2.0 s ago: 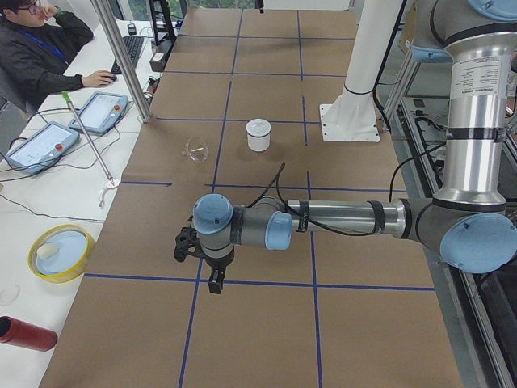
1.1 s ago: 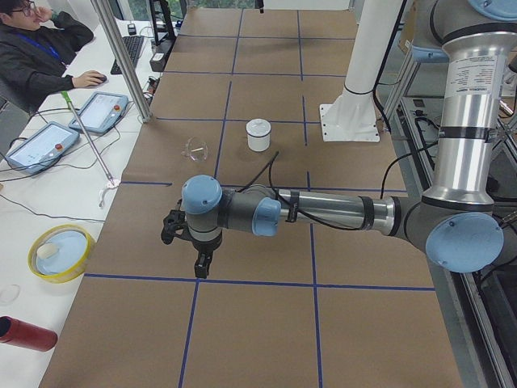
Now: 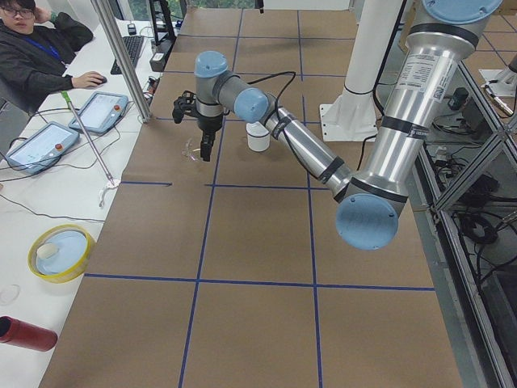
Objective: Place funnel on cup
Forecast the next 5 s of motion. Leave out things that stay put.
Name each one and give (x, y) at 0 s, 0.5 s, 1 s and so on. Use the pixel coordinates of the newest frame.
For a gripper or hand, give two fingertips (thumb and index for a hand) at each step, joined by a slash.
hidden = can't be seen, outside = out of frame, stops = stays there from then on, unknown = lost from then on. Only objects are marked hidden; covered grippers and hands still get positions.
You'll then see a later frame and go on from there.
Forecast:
human hand on the right: (36, 20)/(32, 13) (37, 21)/(33, 14) (38, 22)/(34, 15) (37, 21)/(33, 14) (35, 19)/(31, 11) (33, 18)/(29, 10) (46, 11)/(43, 6) (62, 4)/(59, 1) (52, 7)/(49, 3) (38, 12)/(34, 7) (33, 15)/(28, 9)
robot's left gripper: (206, 162)/(212, 142) (215, 148)/(220, 131) (235, 133)/(237, 117) (252, 127)/(251, 112) (259, 128)/(258, 115) (260, 128)/(259, 118) stops

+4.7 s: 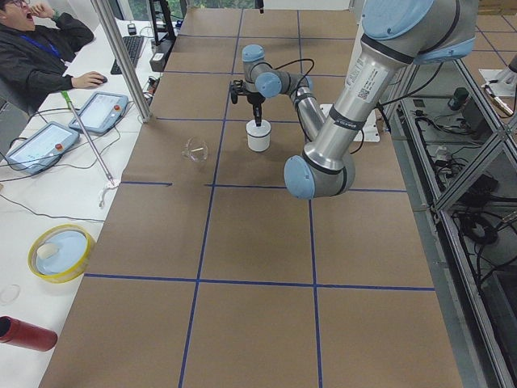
white round lid: (258, 127) (251, 123) (245, 124) (241, 139) (242, 155) (241, 161) (241, 167) stops
robot's left gripper: (259, 127)/(258, 121) (258, 123)/(257, 118) (244, 121)/(244, 115) (241, 140)/(241, 134) (242, 153)/(242, 148) (241, 160)/(242, 154) (241, 165)/(241, 160) (240, 167)/(241, 155) (231, 158)/(230, 143) (218, 150)/(209, 135) (204, 149)/(192, 132)

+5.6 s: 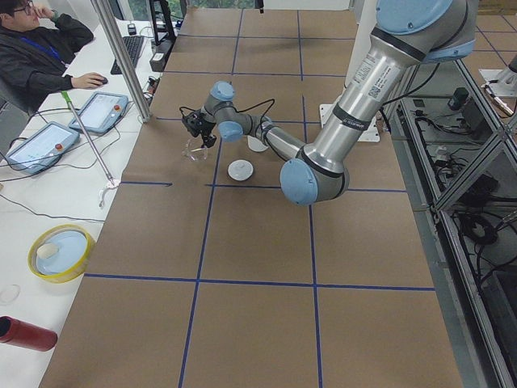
clear glass funnel: (195, 150) (195, 150) (195, 150) (193, 140) (205, 124) (221, 110) (245, 108) (251, 114) (257, 119) (258, 123) (258, 126)
robot's left gripper: (202, 148)/(191, 132) (199, 148)/(187, 133) (194, 147)/(187, 138) (188, 134)/(186, 132) (196, 113)/(194, 111) (216, 102)/(215, 100) (242, 104)/(241, 102) (255, 111)/(255, 111) (258, 115)/(258, 115) stops

